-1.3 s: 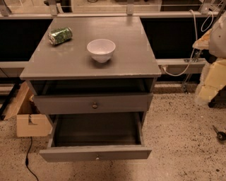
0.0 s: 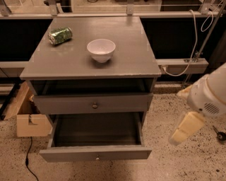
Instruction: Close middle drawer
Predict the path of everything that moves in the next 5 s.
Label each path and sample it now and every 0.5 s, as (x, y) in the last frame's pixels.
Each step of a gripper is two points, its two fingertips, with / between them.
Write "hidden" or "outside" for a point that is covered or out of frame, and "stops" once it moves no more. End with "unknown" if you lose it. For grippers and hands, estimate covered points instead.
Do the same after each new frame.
robot gripper: (172, 142)/(178, 94) (160, 155)/(170, 111) (154, 164)/(164, 124) (150, 171)/(158, 134) (144, 175)/(148, 144) (138, 176)/(139, 155) (136, 171)/(137, 163) (135, 169)/(135, 166) (132, 166)/(132, 163) (130, 163)/(130, 160) (129, 160)/(129, 158)

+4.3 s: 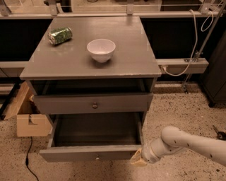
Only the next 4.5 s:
gray wooden drawer with round knob: (96, 136) (96, 135) (96, 133) (96, 131) (97, 129) (97, 127) (97, 125) (97, 122) (97, 120) (97, 118)
robot gripper: (131, 163)/(130, 161) (129, 161)/(129, 158) (128, 157)/(127, 154) (126, 151)/(126, 149) (124, 146)/(124, 144) (122, 143)/(122, 141) (123, 140)/(123, 138) (126, 136)/(126, 134) (129, 132)/(129, 130) (131, 129)/(131, 127)

